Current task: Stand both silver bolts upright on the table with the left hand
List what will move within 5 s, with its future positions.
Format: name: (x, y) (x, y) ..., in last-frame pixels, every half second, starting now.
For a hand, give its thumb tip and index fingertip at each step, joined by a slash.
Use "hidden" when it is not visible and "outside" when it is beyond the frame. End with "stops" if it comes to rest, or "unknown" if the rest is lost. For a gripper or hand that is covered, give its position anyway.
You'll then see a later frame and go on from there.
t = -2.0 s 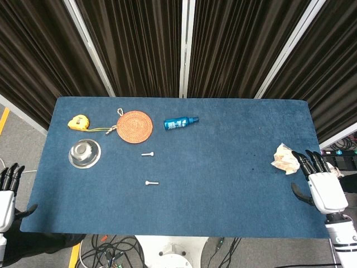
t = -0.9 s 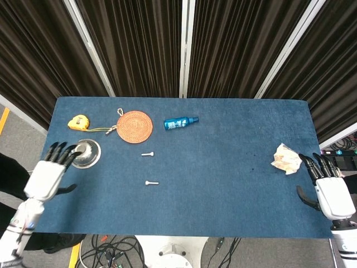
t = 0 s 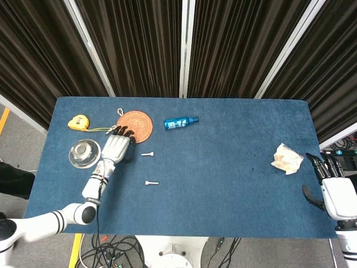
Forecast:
left robot hand: (132, 159)/(134, 141) (139, 159)/(141, 145) (143, 159)/(144, 148) (146, 159)/(146, 150) (141, 156)/(143, 147) (139, 155)/(143, 147) (139, 155)/(143, 149) (140, 155)/(144, 149) (140, 156)/(145, 148) (142, 164)/(151, 146) (151, 182)/(157, 168)
right robot hand: (303, 185)/(306, 154) (305, 185)/(308, 153) (307, 186)/(311, 154) (307, 185)/(311, 153) (307, 186)/(310, 154) (307, 186)/(311, 154) (309, 187)/(313, 155) stops

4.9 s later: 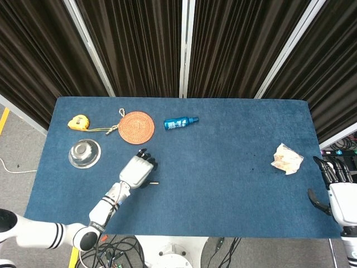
left robot hand: (151, 181)/(157, 166) (149, 186)/(156, 173) (155, 188)/(158, 178) (158, 190)/(158, 183) (154, 188)/(157, 181) (152, 188)/(155, 182) (150, 185)/(152, 180) (148, 185)/(150, 179) (146, 184)/(148, 177) (147, 183)/(154, 168) (104, 170)/(106, 149)

